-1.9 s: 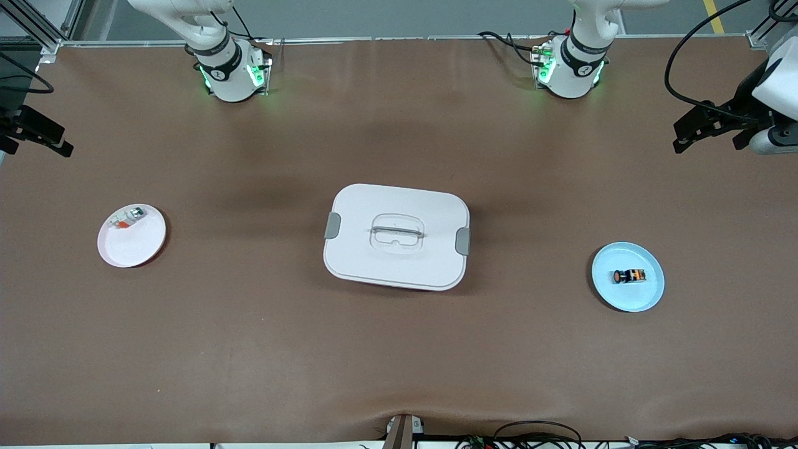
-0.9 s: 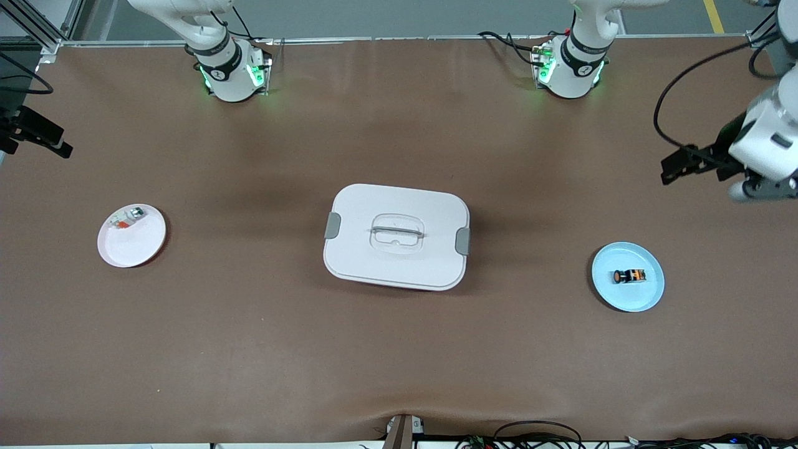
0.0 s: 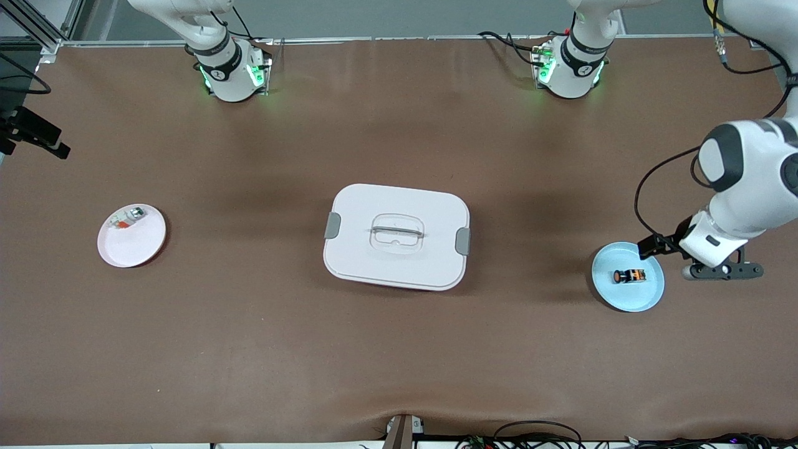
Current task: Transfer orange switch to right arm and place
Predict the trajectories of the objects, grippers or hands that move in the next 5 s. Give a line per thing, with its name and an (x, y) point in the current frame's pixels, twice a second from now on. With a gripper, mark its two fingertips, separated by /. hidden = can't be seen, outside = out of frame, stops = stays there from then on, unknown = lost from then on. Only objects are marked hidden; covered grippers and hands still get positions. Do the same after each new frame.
black and orange switch: (630, 276) (630, 276) (630, 276) (630, 276) (630, 276) (635, 270) (638, 261) (603, 249) (526, 229) (453, 210) (403, 193)
robot's left gripper: (643, 257)/(682, 256) (632, 278)/(667, 277) (621, 279)/(655, 278) (614, 279)/(646, 279) (614, 279)/(639, 280) (620, 280)/(645, 280) (631, 269)/(658, 269) (598, 263)/(624, 255) (512, 244)/(533, 227) (437, 221)/(454, 196) (372, 201)/(385, 174)
robot's right gripper: (15, 150)/(65, 154) (14, 151)/(65, 155) (13, 151)/(64, 155) (13, 151)/(63, 155) (12, 151)/(63, 156) (10, 153)/(61, 157) (10, 153)/(61, 157) (4, 151)/(55, 156) outside/(41, 149) (41, 147)/(84, 143) (122, 164)/(152, 159)

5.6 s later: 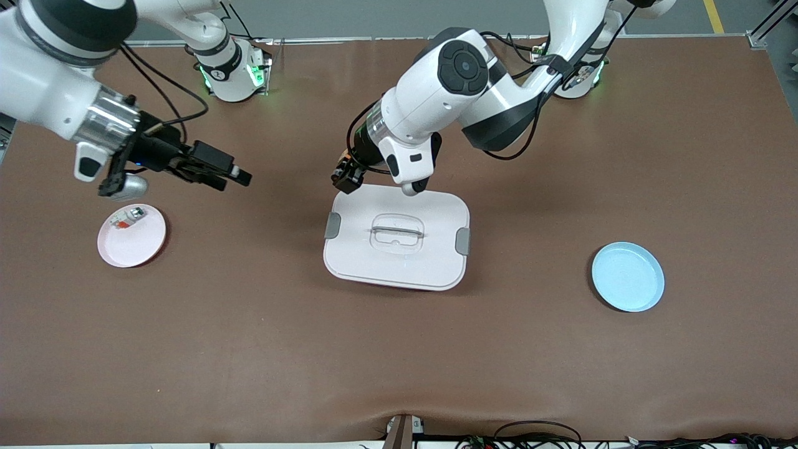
black and orange switch: (344, 172) (343, 175) (342, 178) (342, 181) (342, 183) (342, 183) (342, 183) (336, 188) (329, 194) (270, 209) (208, 213)
robot's left gripper: (337, 184)/(349, 157) (334, 194)/(342, 166) (335, 196)/(342, 167) (336, 198)/(343, 169) (335, 198)/(342, 169) (334, 197)/(342, 168) (335, 197)/(342, 168) (335, 197)/(342, 168) (352, 213)/(362, 173) (425, 237)/(447, 203) (541, 257)/(575, 231)
robot's right gripper: (228, 186)/(251, 182) (281, 180)/(303, 174) (313, 172)/(336, 161) (323, 177)/(348, 166) (326, 178)/(350, 169) (328, 178)/(351, 170) (342, 175)/(353, 171) (342, 175)/(353, 171) (336, 182)/(346, 177) (269, 204)/(281, 197) (193, 218)/(206, 205)

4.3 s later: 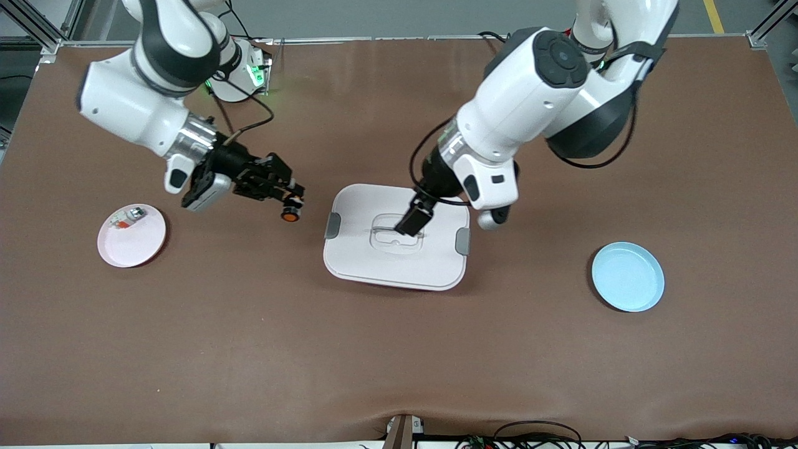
black and orange switch: (291, 208) (229, 212) (167, 216) (143, 221) (126, 225) (128, 230) (134, 237) stops
robot's left gripper: (397, 229)/(413, 192) (503, 251)/(533, 223) (595, 245)/(634, 223) (643, 223)/(692, 208) (674, 190)/(728, 181) (675, 172)/(731, 169) stops
robot's right gripper: (295, 200)/(306, 193) (216, 213)/(229, 202) (156, 221)/(167, 206) (131, 222)/(138, 207) (114, 232)/(119, 218) (118, 237)/(123, 224) (123, 244)/(128, 231) (128, 248)/(133, 235) (120, 258)/(131, 228) (113, 258)/(126, 225) (98, 251)/(116, 217)

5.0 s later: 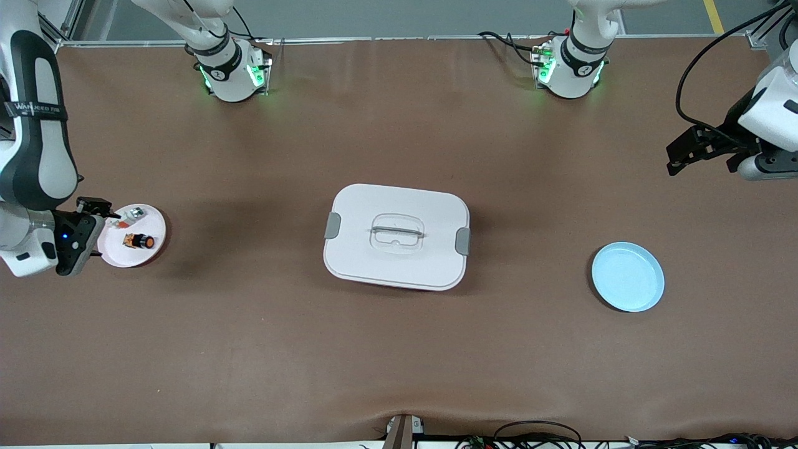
robot's right gripper: (98, 251)/(116, 217) (98, 229)/(131, 203) (86, 218)/(126, 201) (72, 204)/(118, 195) (31, 204)/(82, 197) (35, 190)/(83, 187) (35, 179)/(83, 173) (35, 178)/(82, 172) (34, 175)/(86, 167) (29, 165)/(81, 158) (26, 156)/(78, 149)

